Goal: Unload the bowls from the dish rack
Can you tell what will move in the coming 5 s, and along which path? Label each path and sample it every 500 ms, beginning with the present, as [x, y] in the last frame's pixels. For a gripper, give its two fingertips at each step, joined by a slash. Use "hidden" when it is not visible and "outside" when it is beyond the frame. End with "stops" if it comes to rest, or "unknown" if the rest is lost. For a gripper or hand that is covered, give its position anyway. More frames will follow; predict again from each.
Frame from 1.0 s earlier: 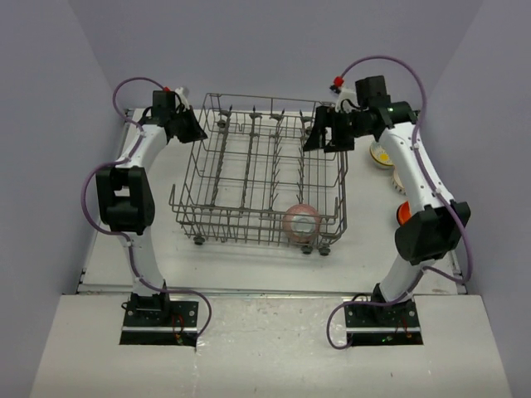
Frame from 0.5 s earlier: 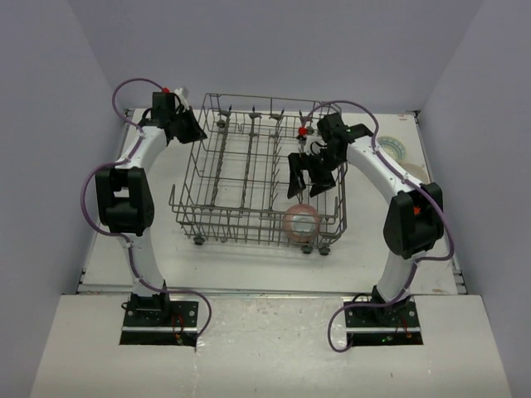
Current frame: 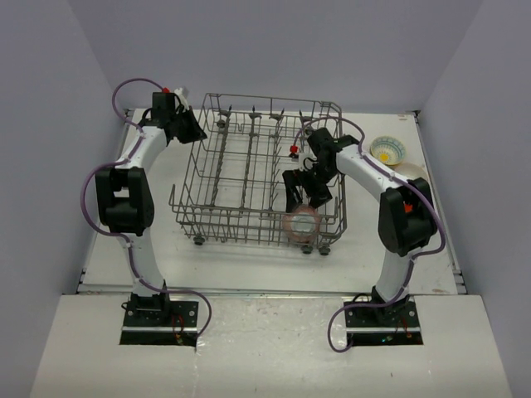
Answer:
pink bowl with patterned inside: [302, 224] [300, 226] [299, 227] [297, 201] [314, 164] [382, 152] [390, 147] [389, 146] [388, 149] stops
robot's right gripper: [287, 213]/[308, 210] [287, 217]/[305, 214] [288, 231]/[294, 231] [284, 225]/[286, 225] [284, 149]/[288, 148] [371, 146]/[376, 147] [374, 139]/[378, 140] [379, 137]/[383, 137] [379, 144]/[383, 144] [375, 149]/[380, 149] [372, 147]/[383, 148]

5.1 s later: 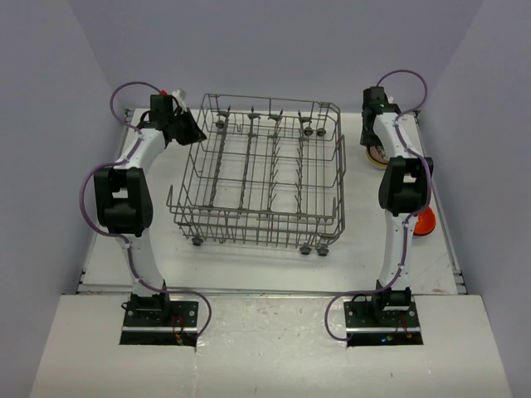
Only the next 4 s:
robot's left gripper: [205, 138]/[205, 138] [198, 142]/[205, 139] [198, 142]/[205, 139] [198, 142]/[205, 139] [199, 142]/[205, 139] [199, 142]/[205, 139] [197, 143]/[206, 138] [179, 143]/[201, 133] [190, 114]/[210, 108]
robot's right gripper: [371, 147]/[384, 148] [368, 146]/[383, 148] [365, 145]/[379, 149] [364, 144]/[379, 148] [367, 143]/[375, 145] [373, 144]/[373, 144] [369, 147]/[380, 149] [363, 118]/[391, 126] [337, 138]/[366, 144]

